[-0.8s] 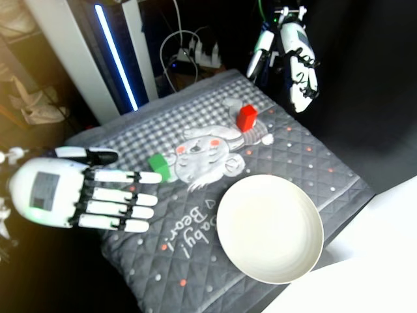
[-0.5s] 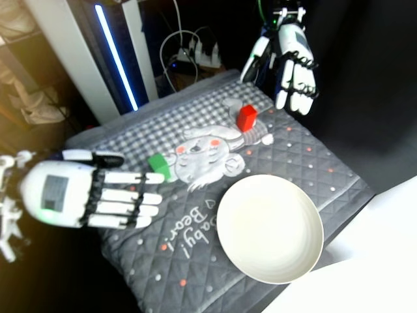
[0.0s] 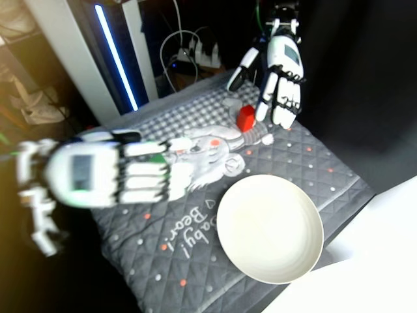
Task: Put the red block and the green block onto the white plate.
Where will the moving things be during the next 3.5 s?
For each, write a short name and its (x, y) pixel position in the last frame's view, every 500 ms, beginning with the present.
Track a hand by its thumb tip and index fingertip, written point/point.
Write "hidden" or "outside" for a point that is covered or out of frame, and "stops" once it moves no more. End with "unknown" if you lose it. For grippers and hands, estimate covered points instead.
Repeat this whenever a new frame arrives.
red block: (246, 118) (246, 118) (246, 118) (246, 119) (259, 135) (277, 175) (273, 212) (271, 219)
green block: (159, 168) (159, 168) (159, 166) (158, 166) (189, 170) (230, 202) (239, 214) (239, 214)
left robot hand: (139, 137)/(192, 143) (145, 152)/(193, 160) (144, 158)/(188, 166) (144, 164)/(179, 170) (176, 171)/(209, 176) (213, 198)/(252, 213) (226, 167)/(277, 186) (157, 131)/(198, 137)
right robot hand: (230, 90)/(259, 120) (226, 103)/(248, 138) (232, 106)/(249, 138) (235, 114)/(244, 135) (248, 129)/(252, 145) (263, 166)/(280, 190) (260, 144)/(307, 180) (243, 78)/(314, 102)

